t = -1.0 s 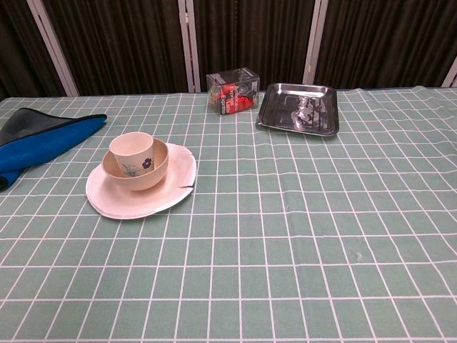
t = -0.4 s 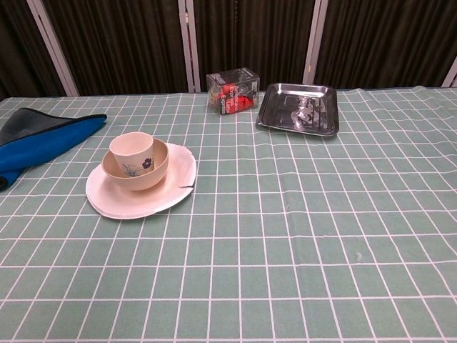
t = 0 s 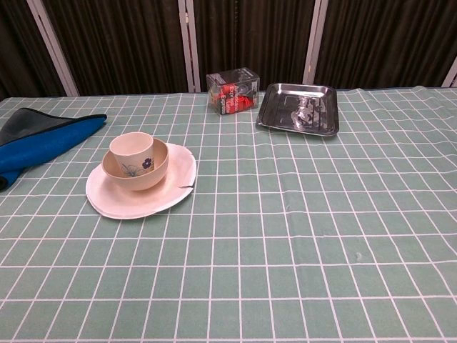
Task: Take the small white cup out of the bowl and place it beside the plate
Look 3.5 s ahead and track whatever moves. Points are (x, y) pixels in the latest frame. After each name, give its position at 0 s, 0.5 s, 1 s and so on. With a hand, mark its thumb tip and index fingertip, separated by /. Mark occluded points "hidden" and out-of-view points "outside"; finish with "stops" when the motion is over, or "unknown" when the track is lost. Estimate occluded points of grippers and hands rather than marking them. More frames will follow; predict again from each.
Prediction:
small white floral cup: (134, 157) (134, 157) (134, 157) (134, 145) (84, 108) (49, 160) (57, 166) (57, 167)
robot hand: outside (86, 146)/(93, 125) (111, 159)/(116, 144) (121, 156)/(122, 150) (72, 126)/(72, 118) (35, 173)/(36, 166) (34, 181)/(48, 156) outside

